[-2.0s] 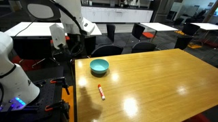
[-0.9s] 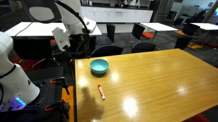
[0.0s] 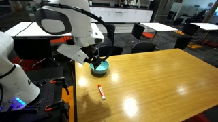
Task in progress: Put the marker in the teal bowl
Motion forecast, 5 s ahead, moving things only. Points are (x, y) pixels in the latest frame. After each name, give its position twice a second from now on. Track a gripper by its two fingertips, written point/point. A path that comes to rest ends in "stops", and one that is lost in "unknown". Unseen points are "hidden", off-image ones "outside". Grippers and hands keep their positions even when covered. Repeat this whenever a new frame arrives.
gripper: (96, 68)/(84, 63) (99, 72)/(87, 67) (100, 71)/(87, 67) (100, 71)/(87, 67) (101, 70)/(87, 67) (100, 73)/(85, 72) (100, 75)/(86, 76) (102, 77)/(88, 79) (102, 80)/(88, 82) (103, 81)/(89, 83) (103, 83)/(90, 85)

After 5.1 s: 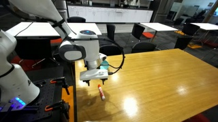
gripper: (103, 84)/(90, 85) (103, 85)/(90, 86) (105, 86)/(92, 87) (107, 88)/(95, 89) (108, 89)/(96, 90) (108, 90)/(96, 91) (108, 91)/(96, 92) (107, 91)/(97, 92) (105, 92)/(100, 93) stops

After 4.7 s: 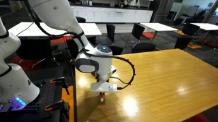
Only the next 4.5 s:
red and white marker: (102, 94) (101, 90) (101, 82) (101, 73) (100, 69) (99, 64) (98, 61) (98, 59) (98, 66) (98, 69)
gripper: (104, 94)/(101, 94) (103, 91)/(101, 90) (103, 83)/(101, 83) (103, 75)/(100, 75) (102, 69)/(100, 69) (101, 65)/(99, 66) (100, 62)/(98, 62) (99, 60)/(97, 60) (100, 59)/(96, 60) (103, 57)/(94, 60)

